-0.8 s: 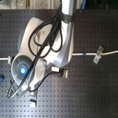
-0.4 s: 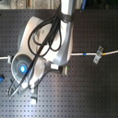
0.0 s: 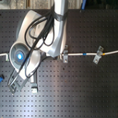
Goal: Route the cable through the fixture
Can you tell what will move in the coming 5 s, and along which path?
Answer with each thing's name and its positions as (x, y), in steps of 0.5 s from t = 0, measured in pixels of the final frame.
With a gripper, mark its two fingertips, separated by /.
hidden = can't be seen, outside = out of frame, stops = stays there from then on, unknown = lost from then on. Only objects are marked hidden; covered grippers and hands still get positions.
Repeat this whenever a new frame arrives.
robot's right gripper: (39, 57)/(40, 56) (35, 54)/(36, 53) (34, 51)/(35, 50) (32, 49)/(33, 48) (34, 50)/(35, 49) (34, 49)/(35, 48) (34, 50)/(34, 48) (34, 50)/(34, 49) (29, 50)/(29, 48) (26, 55)/(26, 54) (28, 55)/(28, 54)

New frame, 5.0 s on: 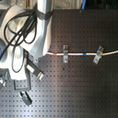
white cable with colored bands: (59, 54) (59, 54) (59, 53) (59, 53) (59, 52) (59, 50) (59, 49) (59, 49) (59, 50) (59, 51) (59, 52)
robot's right gripper: (28, 55)/(28, 54) (28, 56)/(28, 55) (29, 56)/(29, 54) (28, 55)/(28, 54) (29, 55)/(29, 53) (30, 53)/(30, 52) (28, 52)/(28, 51) (28, 55)/(28, 54) (28, 57)/(28, 56) (30, 57)/(30, 55) (32, 54)/(32, 53)

